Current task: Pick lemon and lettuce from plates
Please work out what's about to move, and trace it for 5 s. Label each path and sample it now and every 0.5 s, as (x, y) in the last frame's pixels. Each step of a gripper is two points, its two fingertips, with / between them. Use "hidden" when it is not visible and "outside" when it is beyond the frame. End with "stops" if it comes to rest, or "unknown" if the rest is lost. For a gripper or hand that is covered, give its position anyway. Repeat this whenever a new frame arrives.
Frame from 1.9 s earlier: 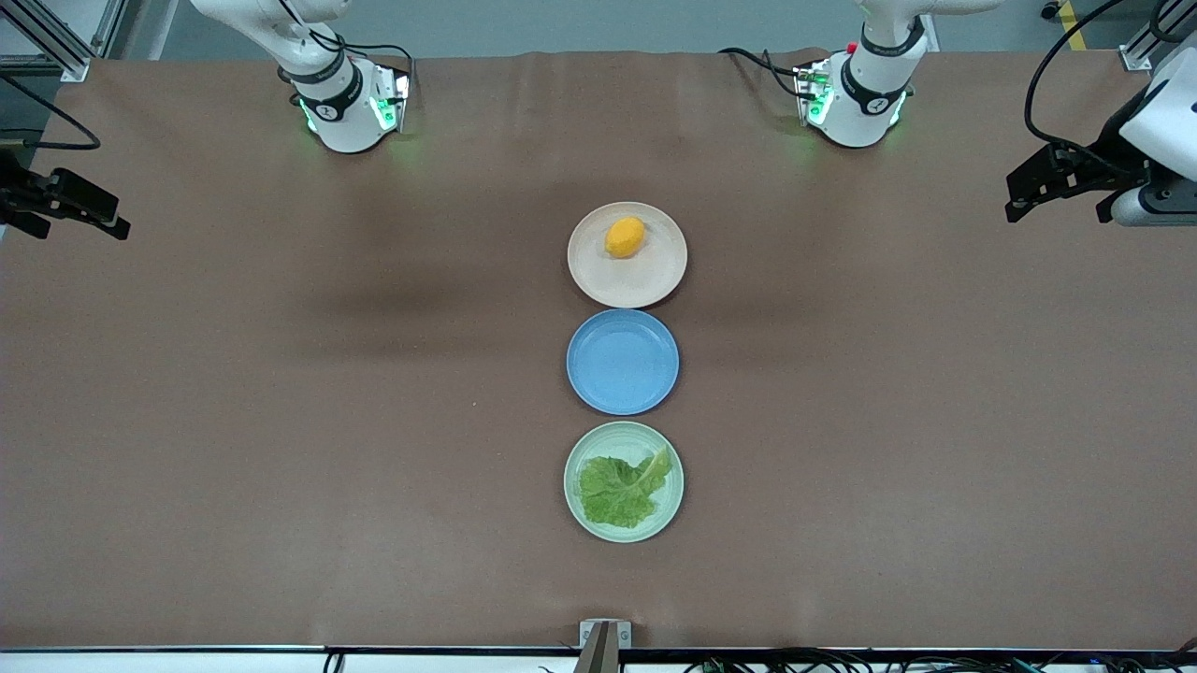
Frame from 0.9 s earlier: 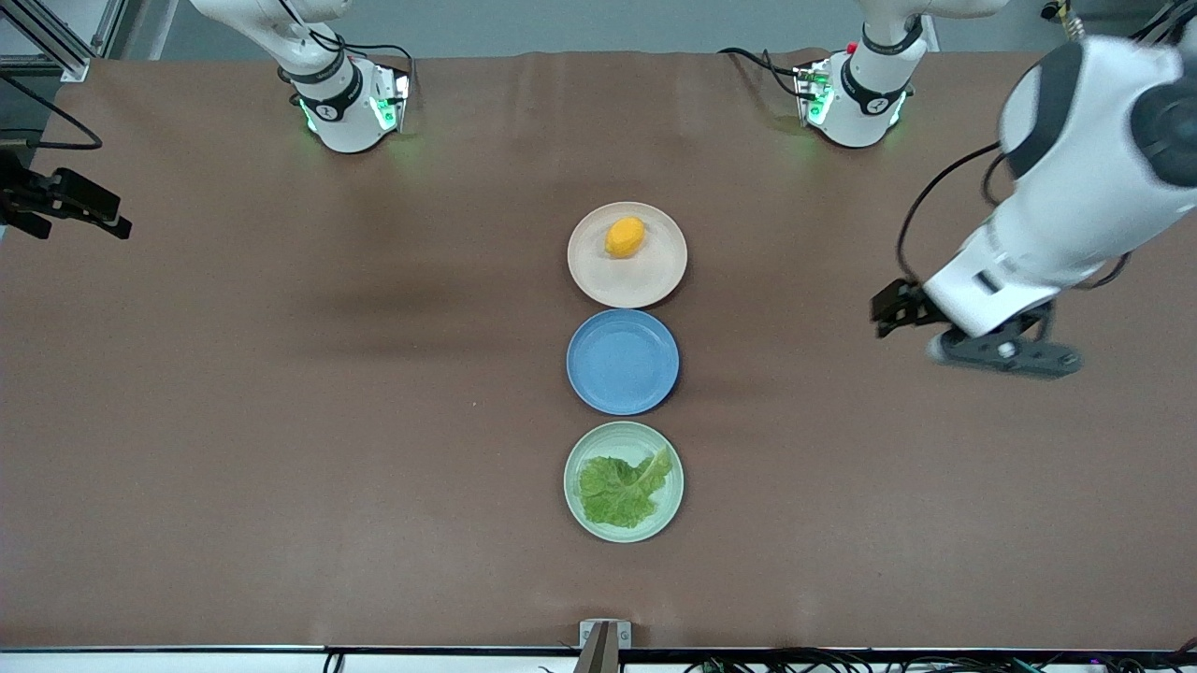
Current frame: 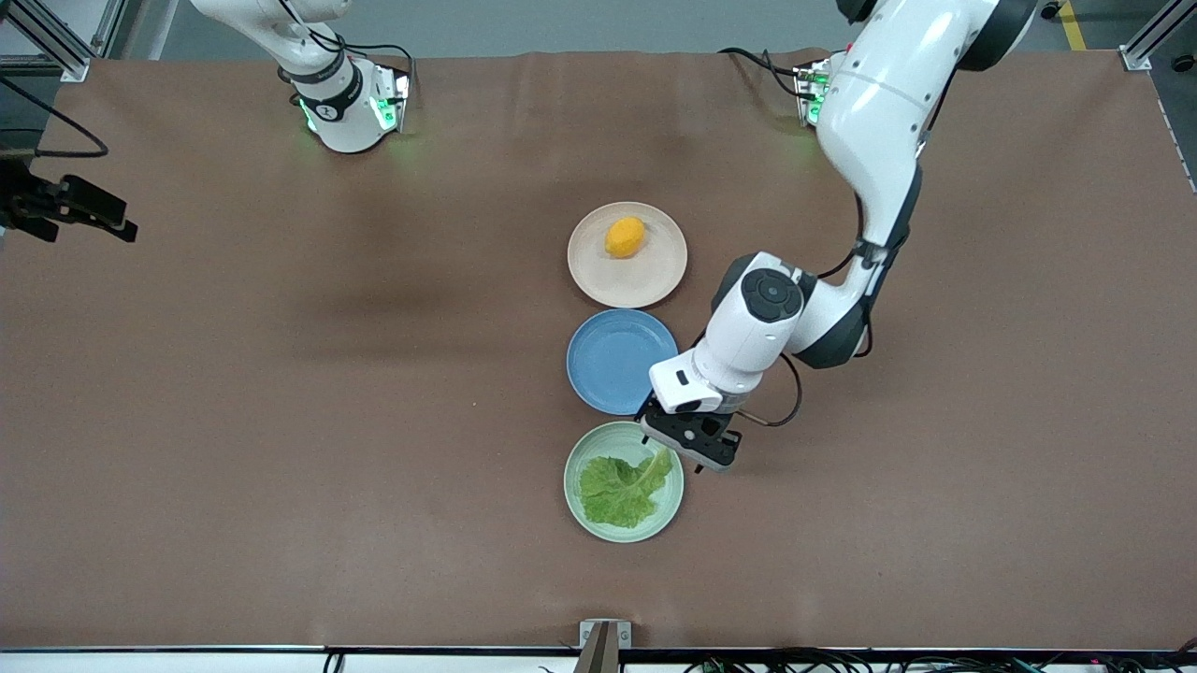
yellow lemon: (625, 236) (625, 236) (625, 236) (625, 236) (625, 236) (625, 236) (626, 237) (625, 241) (599, 267) (460, 327) (346, 373)
green lettuce leaf: (623, 488) (623, 488) (622, 488) (615, 489) (611, 491) (649, 487) (746, 471) (839, 452) (905, 422) (902, 417) (901, 413)
robot's left gripper: (647, 440)/(696, 467) (620, 460)/(657, 484) (620, 467)/(651, 488) (628, 473)/(646, 485) (625, 476)/(628, 478) (649, 493)/(651, 495) (742, 469)/(746, 471) (874, 432)/(878, 432) (931, 397)/(935, 398) (918, 390)/(925, 390) (895, 402)/(937, 401)
robot's right gripper: (59, 235)/(132, 235) (167, 285)/(228, 289) (327, 269)/(383, 287) (502, 225)/(550, 248) (576, 213)/(616, 239) (597, 212)/(632, 240) (606, 223)/(640, 249) (613, 236)/(634, 253) (582, 277)/(608, 293) (447, 356)/(479, 365) (331, 381)/(362, 383)

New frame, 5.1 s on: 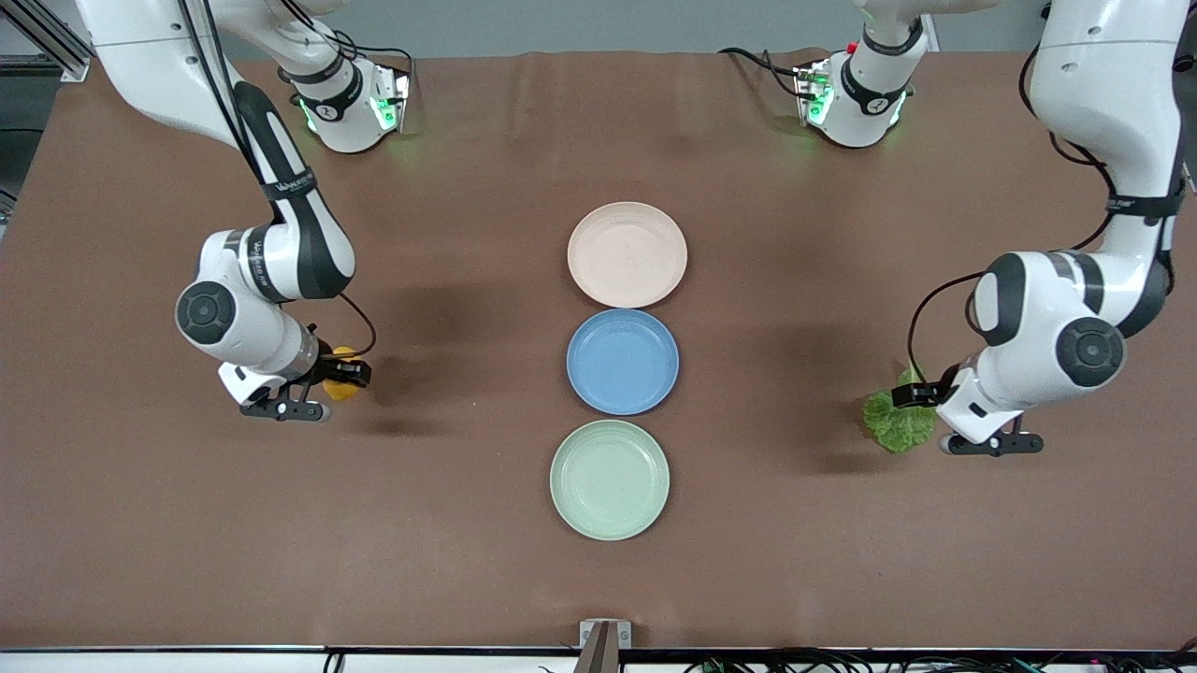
robot's left gripper: (901, 404)/(953, 402) (971, 397)/(1036, 391) (1053, 348)/(1130, 342) (1065, 276)/(1148, 271) (1039, 222)/(1124, 220) (1018, 210)/(1100, 207) (1021, 213)/(1103, 209) stops
robot's right gripper: (331, 379)/(362, 381) (325, 372)/(356, 372) (320, 370)/(350, 370) (316, 369)/(352, 369) (288, 376)/(337, 374) (175, 352)/(232, 352) (96, 329)/(164, 331) (93, 321)/(161, 322) (91, 312)/(159, 313) (95, 273)/(162, 274) (77, 249)/(147, 249)

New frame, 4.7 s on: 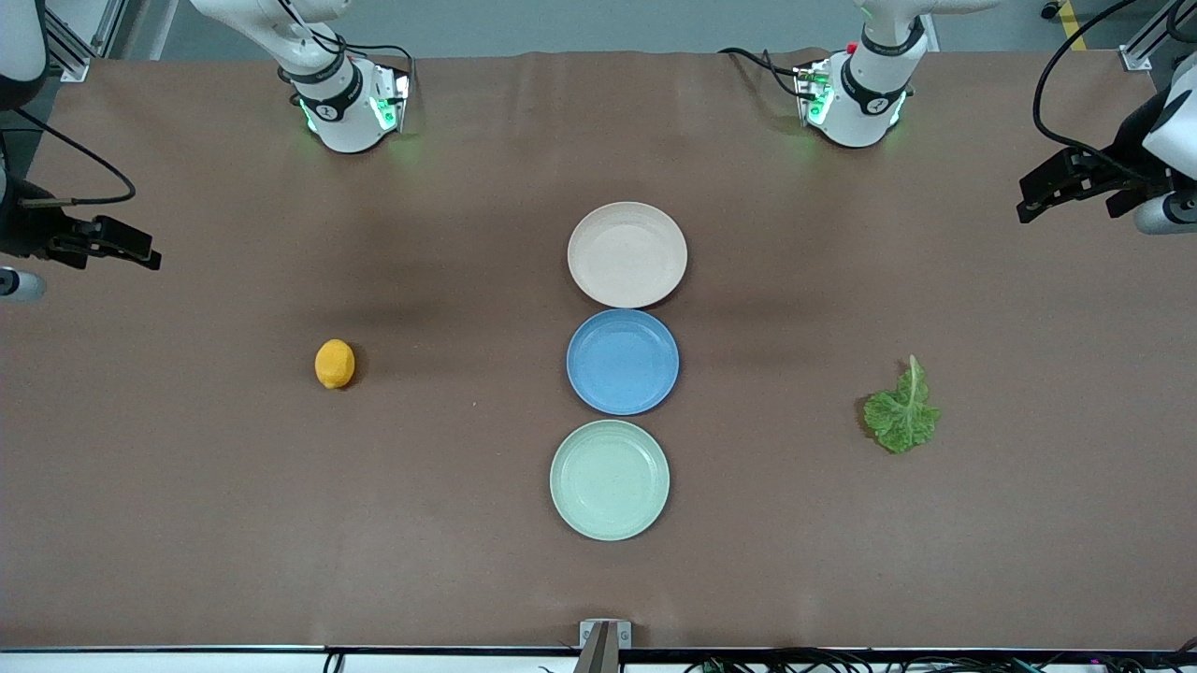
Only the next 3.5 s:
robot's right gripper: (87, 261)/(155, 262) (73, 246)/(143, 246) (73, 253)/(143, 253) (72, 253)/(143, 253) (73, 253)/(144, 253) (82, 244)/(153, 244) (79, 237)/(150, 238) unknown

